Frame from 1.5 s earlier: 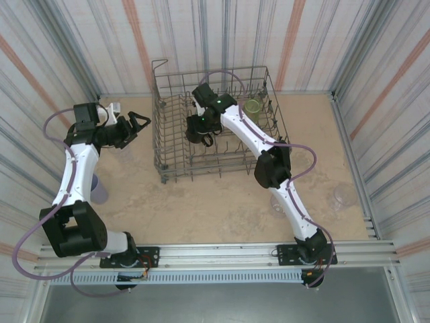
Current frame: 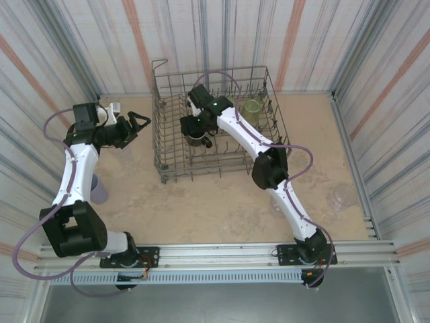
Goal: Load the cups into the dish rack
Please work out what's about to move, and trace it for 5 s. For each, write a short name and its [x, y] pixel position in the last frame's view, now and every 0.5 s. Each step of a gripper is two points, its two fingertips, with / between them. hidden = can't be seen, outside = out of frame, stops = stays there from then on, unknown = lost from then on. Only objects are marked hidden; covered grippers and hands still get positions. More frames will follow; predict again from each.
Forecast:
robot's left gripper: [137, 134]/[149, 121] [137, 134]/[148, 121] [133, 134]/[145, 121] [128, 135]/[141, 121] [119, 139]/[134, 124] [104, 150]/[124, 135] [95, 160]/[117, 145] [94, 169]/[117, 155] [90, 179]/[110, 166] [92, 177]/[107, 166] [97, 179]/[107, 172]
robot's right gripper: [183, 132]/[203, 128] [180, 128]/[201, 124] [179, 115]/[201, 111] [183, 111]/[205, 108] [195, 119]/[218, 116] [230, 129]/[252, 129] [246, 142]/[267, 144] [246, 145]/[264, 146] [246, 144]/[264, 145] [243, 145]/[261, 147] [242, 146]/[259, 148]

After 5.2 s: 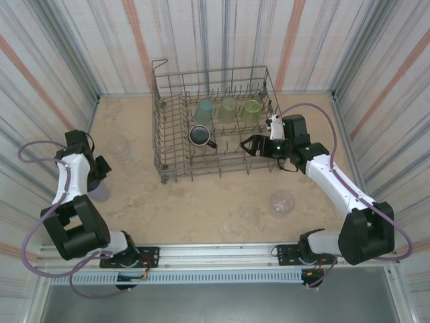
purple cup: [97, 188] [94, 184] [93, 179] [98, 168] [102, 157] [111, 140] [120, 123] [149, 119] [177, 115] [203, 111] [216, 110]
robot's left gripper: [102, 178]/[103, 178] [99, 177]/[100, 177] [95, 170]/[96, 169] [95, 160]/[96, 160] [104, 148]/[104, 147] [116, 137]/[116, 136] [115, 118]/[116, 118] [143, 112]/[143, 111] [180, 112]/[181, 112] [196, 108]/[197, 107] [209, 108]/[209, 108]
robot's right gripper: [242, 145]/[259, 147] [243, 142]/[260, 144] [239, 146]/[257, 146] [228, 145]/[247, 144] [221, 146]/[241, 144] [213, 148]/[233, 146] [210, 145]/[230, 143] [212, 129]/[228, 133] [216, 126]/[228, 132] [222, 119]/[229, 127] [231, 107]/[234, 117]

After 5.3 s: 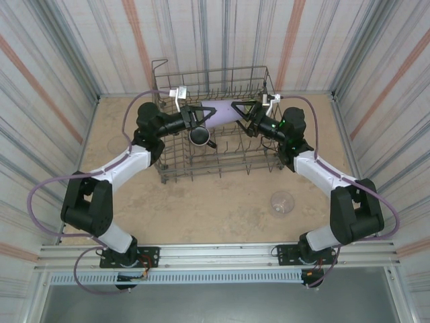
purple cup: [221, 113] [224, 114] [226, 114] [225, 115] [228, 113] [230, 113] [232, 115] [234, 120] [231, 126] [229, 132] [229, 133]
robot's left gripper: [215, 111]/[215, 111] [219, 113]/[219, 113] [219, 113]/[219, 113] [217, 122]/[221, 119] [189, 123]/[199, 119] [166, 130]/[180, 124] [155, 137]/[170, 130] [151, 141]/[165, 133] [148, 142]/[162, 133] [147, 142]/[161, 133] [143, 144]/[157, 133]
robot's right gripper: [232, 104]/[234, 116] [233, 104]/[235, 115] [234, 104]/[235, 113] [234, 106]/[238, 114] [234, 103]/[243, 109] [228, 102]/[243, 103] [226, 109]/[242, 105] [226, 112]/[242, 108] [223, 117]/[238, 112] [222, 122]/[237, 117] [219, 123]/[240, 117]

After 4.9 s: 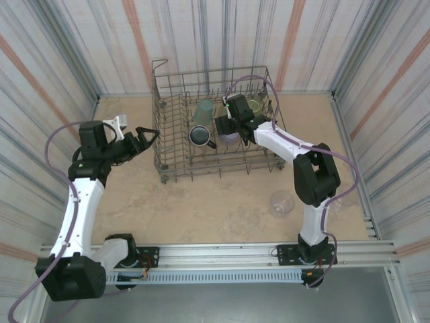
clear plastic cup: [121, 149] [121, 149] [121, 149] [121, 149] [121, 149] [121, 149] [121, 149] [121, 149] [120, 149] [121, 142] [125, 135]
robot's left gripper: [144, 143]/[158, 133] [140, 146]/[154, 135] [126, 146]/[143, 133] [120, 151]/[138, 137] [116, 148]/[134, 136] [122, 145]/[137, 135] [124, 147]/[136, 140] [128, 148]/[131, 146] [127, 146]/[128, 146] [132, 139]/[133, 139] [130, 131]/[131, 130]
robot's right gripper: [218, 123]/[239, 117] [221, 116]/[244, 111] [231, 118]/[254, 116] [244, 130]/[266, 129] [247, 139]/[269, 140] [254, 147]/[275, 149] [259, 144]/[280, 148] [259, 143]/[280, 148] [256, 143]/[277, 148] [246, 140]/[267, 143] [234, 144]/[254, 146]

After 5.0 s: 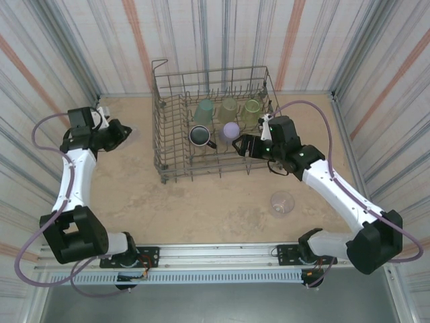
clear plastic cup: [125, 135] [130, 124] [134, 115] [148, 106] [175, 107] [191, 108] [200, 110] [209, 111] [213, 112] [215, 112] [217, 112]
robot's left gripper: [130, 131]/[131, 130] [133, 121]/[134, 120] [132, 109]/[132, 108] [148, 103]/[148, 102] [175, 104]/[175, 103] [190, 105]/[190, 104] [197, 106]/[197, 106] [208, 108]/[208, 107] [212, 108]/[212, 107] [216, 108]/[216, 107] [217, 112]/[215, 104]
robot's right gripper: [233, 144]/[254, 146] [228, 141]/[246, 145] [223, 135]/[238, 141] [217, 127]/[230, 133] [216, 121]/[227, 128] [215, 117]/[224, 123] [219, 113]/[226, 118] [219, 111]/[224, 118] [218, 107]/[223, 115] [220, 104]/[222, 110] [221, 107]/[225, 112]

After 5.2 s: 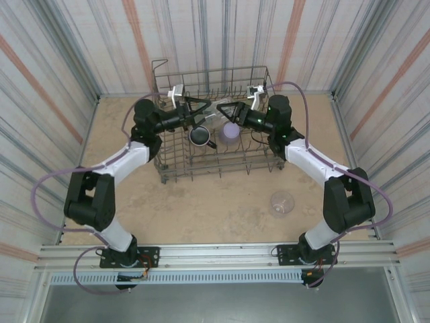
clear plastic cup: [218, 112] [208, 122] [199, 131] [190, 140] [182, 147] [177, 151] [173, 155] [173, 157] [173, 157] [173, 160] [173, 162]
robot's left gripper: [211, 113]/[210, 103] [173, 115]/[180, 104] [151, 125]/[160, 113] [144, 133]/[156, 121] [141, 134]/[153, 122] stops
robot's right gripper: [218, 107]/[224, 111] [206, 112]/[217, 112] [191, 132]/[203, 126] [182, 146]/[193, 137] [175, 156]/[185, 144] [171, 158]/[180, 146] [166, 163]/[174, 149] [165, 162]/[172, 146] [165, 162]/[172, 148] [166, 167]/[173, 152] [166, 170]/[176, 151]

